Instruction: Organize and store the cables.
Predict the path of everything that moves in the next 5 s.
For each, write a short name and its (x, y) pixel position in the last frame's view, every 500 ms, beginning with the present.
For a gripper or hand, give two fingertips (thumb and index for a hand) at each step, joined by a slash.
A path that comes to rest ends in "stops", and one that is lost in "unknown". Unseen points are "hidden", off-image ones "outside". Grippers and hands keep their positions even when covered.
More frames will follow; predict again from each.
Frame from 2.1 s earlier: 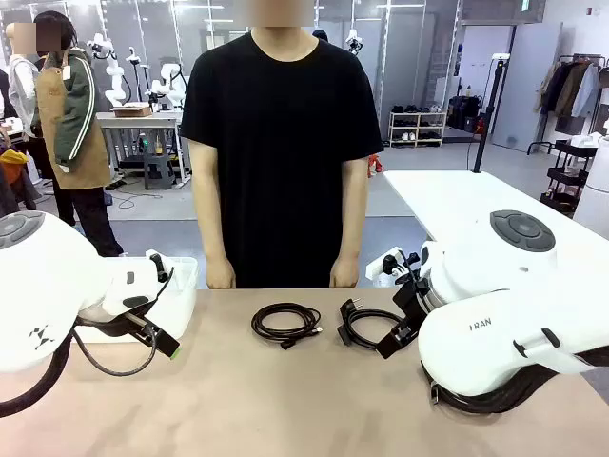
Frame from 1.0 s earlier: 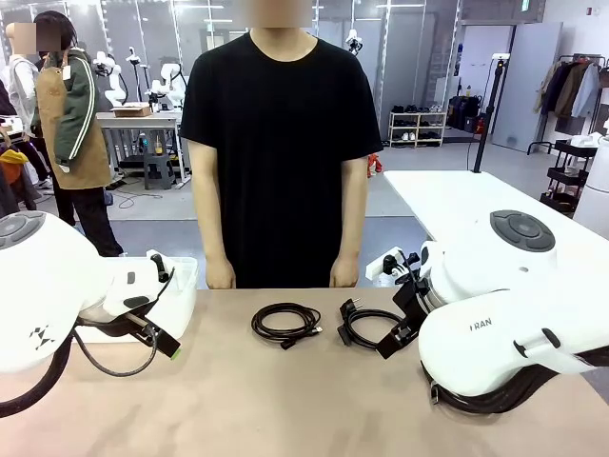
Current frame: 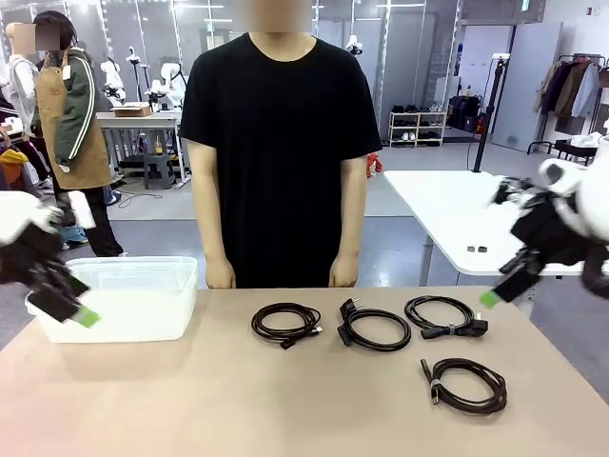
coiled black power cable: (373, 327) (373, 327) (373, 327) (371, 320) (365, 304) (359, 288) (324, 231) (385, 206) (403, 202) (421, 193) (425, 200)
hand on the left: (234, 289)/(226, 300) (234, 289)/(227, 300) (235, 289)/(227, 300) (235, 289)/(227, 300) (234, 288)/(227, 299) (233, 287)/(226, 298) (326, 229)/(329, 240) (407, 197)/(415, 208) (456, 229)/(463, 231) (478, 245)/(486, 248) (450, 203)/(454, 208)
hand on the right: (331, 286)/(338, 295) (326, 281)/(332, 288) (320, 276)/(327, 281) (318, 273)/(327, 278) (322, 273)/(335, 280) (326, 273)/(343, 282) (325, 218)/(337, 224) (394, 189)/(402, 197) outside (419, 179)/(428, 186) (431, 181)/(438, 190)
robot's left gripper: (95, 326)/(87, 296) outside outside stops
robot's right gripper: (500, 276)/(481, 301) outside/(601, 300) outside outside outside outside outside outside outside (521, 268)/(530, 298) (481, 287)/(489, 313)

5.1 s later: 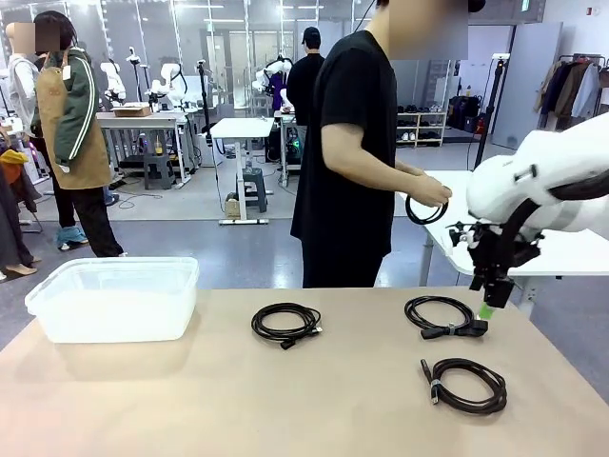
coiled black power cable: (445, 318) (445, 318) (445, 318) (445, 318) (445, 315) (451, 296) (436, 293) (398, 319) (357, 354) (335, 379) (318, 402)
coiled black power cable: (426, 202) (373, 199) (321, 197) (285, 199) (300, 207) (295, 200) (286, 194) (286, 195) (292, 198) (296, 195) (299, 192)
hand on the left: (444, 194)/(447, 200) (376, 186)/(376, 191) (311, 178)/(310, 183) (271, 176)/(278, 179) (286, 182)/(291, 186) (283, 179)/(290, 191) (273, 176)/(283, 189) (274, 172)/(283, 181) (283, 167)/(289, 170) (287, 167)/(292, 169) (290, 169)/(294, 171)
hand on the right: (433, 181)/(441, 191) (373, 178)/(380, 188) (315, 175)/(322, 185) (280, 174)/(288, 187) (295, 181)/(302, 191) (292, 176)/(292, 187) (281, 171)/(283, 181) (280, 172)/(285, 180) (285, 173)/(289, 181) (292, 169)/(292, 178) (298, 165)/(296, 173)
robot's right gripper: (474, 291)/(481, 316) (451, 304)/(458, 327) (447, 315)/(454, 338) (449, 331)/(450, 335) (448, 328)/(450, 333) (451, 307)/(452, 311) (440, 292)/(440, 297) (399, 323)/(397, 329) (352, 364)/(350, 371) (317, 395)/(315, 404) (311, 412)/(308, 422)

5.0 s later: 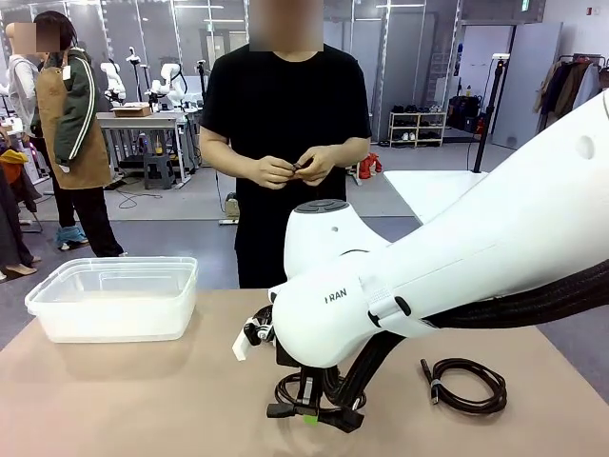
coiled black power cable: (318, 402) (315, 414) stops
coiled black power cable: (299, 192) (297, 193) (292, 196) (292, 196) (294, 195) (290, 191) (285, 187) (284, 193) (285, 195) (287, 198) (294, 201)
hand on the left: (290, 169)/(294, 171) (287, 166)/(292, 171) (284, 169)/(288, 174) (283, 170)/(286, 175) (283, 170)/(284, 175) (283, 166)/(282, 172) (283, 160)/(280, 169) (284, 169)/(284, 178) (284, 173)/(284, 182) (284, 177)/(284, 185) (288, 189)/(288, 197)
hand on the right: (298, 165)/(296, 173) (296, 166)/(293, 176) (290, 173)/(287, 181) (289, 171)/(286, 179) (288, 167)/(286, 175) (287, 162)/(285, 170) (285, 158)/(283, 166) (285, 167)/(283, 174) (287, 171)/(284, 178) (288, 175)/(286, 182) (299, 183)/(294, 196)
robot's left gripper: outside outside outside (49, 330)/(53, 298) (136, 341)/(142, 298) (226, 372)/(234, 322) (256, 404)/(270, 353) (258, 402)/(271, 352) (272, 417)/(284, 365) (296, 445)/(305, 394) outside/(311, 414)
robot's right gripper: (311, 412)/(308, 422) (308, 411)/(300, 436) (326, 384)/(316, 424) (414, 354)/(417, 389) (503, 310)/(513, 345) (603, 322)/outside outside stops

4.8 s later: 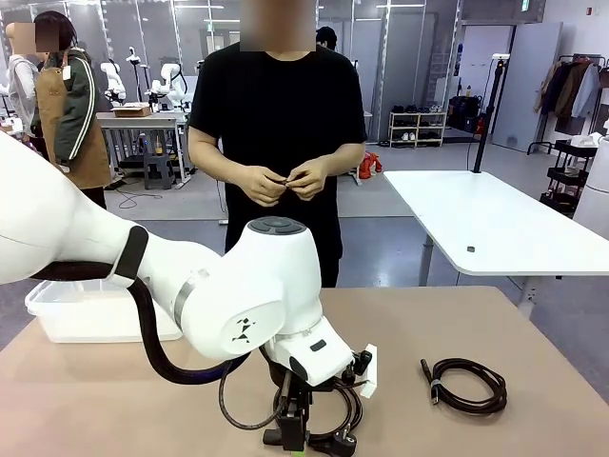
coiled black power cable: (315, 416) (315, 416) (315, 416) (312, 411) (297, 387) (282, 363) (281, 364) (241, 308) (180, 265) (135, 262) (122, 276)
coiled black power cable: (288, 199) (302, 205) (327, 217) (350, 227) (353, 222) (356, 217) (350, 228) (375, 278) (386, 312) (384, 319) (383, 321)
hand on the left: (285, 180)/(285, 188) (292, 202)/(293, 211) (317, 212)/(317, 221) (341, 217)/(340, 224) (345, 210)/(344, 218) (349, 203)/(348, 211) (341, 223)/(340, 233) (298, 246)/(296, 256) (269, 256)/(266, 265) (264, 255)/(261, 262) (264, 255)/(260, 261)
hand on the right: (289, 178)/(286, 185) (313, 192)/(306, 212) (335, 206)/(334, 226) (352, 218)/(357, 234) (352, 221)/(352, 233) (352, 223)/(347, 231) (347, 220)/(358, 231) (366, 257)/(379, 267) (386, 286)/(400, 292) (366, 297)/(395, 316) (345, 304)/(379, 328)
robot's left gripper: (301, 455)/(309, 405) outside/(307, 419) (311, 451)/(311, 441) (309, 448)/(309, 444) (310, 436)/(310, 426) (278, 389)/(279, 379) (276, 388)/(278, 378) (267, 344)/(268, 334) (154, 273)/(158, 266) (120, 276)/(124, 270) (114, 286)/(115, 281)

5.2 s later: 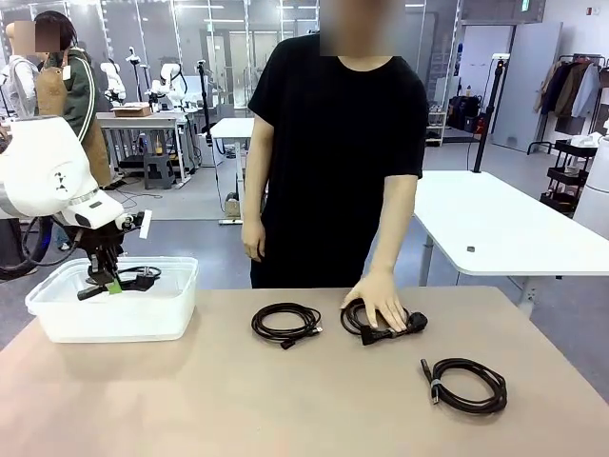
coiled black power cable: (121, 282) (124, 295) (128, 308) (129, 313) stops
coiled black USB cable: (286, 324) (286, 324) (286, 324) (286, 324) (286, 324) (286, 324) (286, 324) (286, 324) (286, 324) (296, 313) (299, 285)
hand on the left: (264, 255)/(260, 262) (264, 258)/(261, 264) (264, 260)/(261, 267) (259, 272)/(255, 278) (251, 286)/(244, 295) (246, 290)/(239, 301) (246, 289)/(239, 299) (267, 280)/(266, 291) (294, 307)/(297, 321) (305, 317)/(307, 330) (304, 290)/(302, 299)
hand on the right: (342, 307)/(374, 328) (347, 306)/(370, 326) (353, 306)/(367, 325) (352, 280)/(362, 300) (358, 257)/(360, 267) (359, 248)/(360, 255) (361, 264)/(360, 270) (361, 272)/(361, 280) (365, 262)/(364, 270) (370, 255)/(369, 262) (419, 240)/(425, 246)
robot's left gripper: (114, 291)/(116, 286) (110, 296)/(115, 273) (110, 295)/(115, 273) (110, 295)/(116, 272) (110, 295)/(116, 272) (110, 295)/(116, 272) (106, 281)/(108, 257) (56, 296)/(62, 268) (23, 333)/(43, 297) (23, 340)/(44, 303) (22, 340)/(43, 303)

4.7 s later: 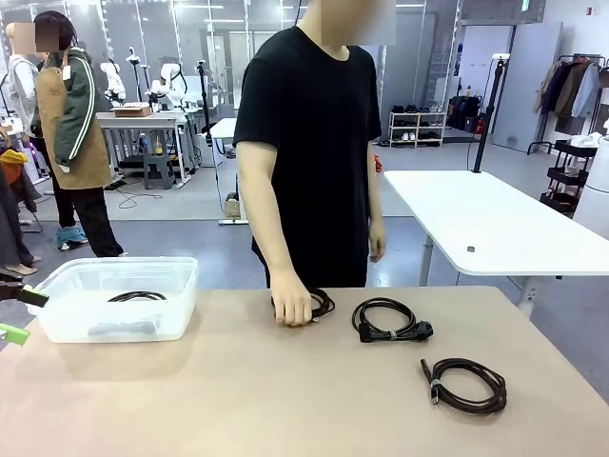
coiled black USB cable: (303, 306) (297, 271) (309, 252) (321, 233) (311, 218) (269, 207) (245, 198) (254, 195) (269, 195) (278, 190) (288, 186)
hand on the left: (306, 310)/(307, 322) (302, 276)/(299, 284) (313, 255)/(313, 262) (325, 233)/(327, 241) (315, 213)/(318, 221) (272, 195)/(275, 205) (246, 182)/(251, 193) (251, 179)/(260, 191) (266, 177)/(273, 190) (276, 170)/(281, 183) (285, 163)/(289, 175)
hand on the right: (372, 254)/(371, 262) (450, 231)/(461, 236) (412, 222)/(417, 231) (375, 212)/(373, 225) (334, 205)/(329, 219) (289, 201)/(285, 211) (261, 191)/(257, 200) (267, 180)/(265, 190) (279, 177)/(278, 188) (285, 172)/(284, 183) (292, 167)/(289, 177)
robot's right gripper: outside outside (576, 338)/(602, 378) (506, 327)/(529, 363) (427, 325)/(438, 360) (405, 312)/(413, 344) (389, 314)/(396, 342) (391, 324)/(397, 349) (392, 341)/(393, 345) (391, 336)/(393, 342) (389, 328)/(390, 333)

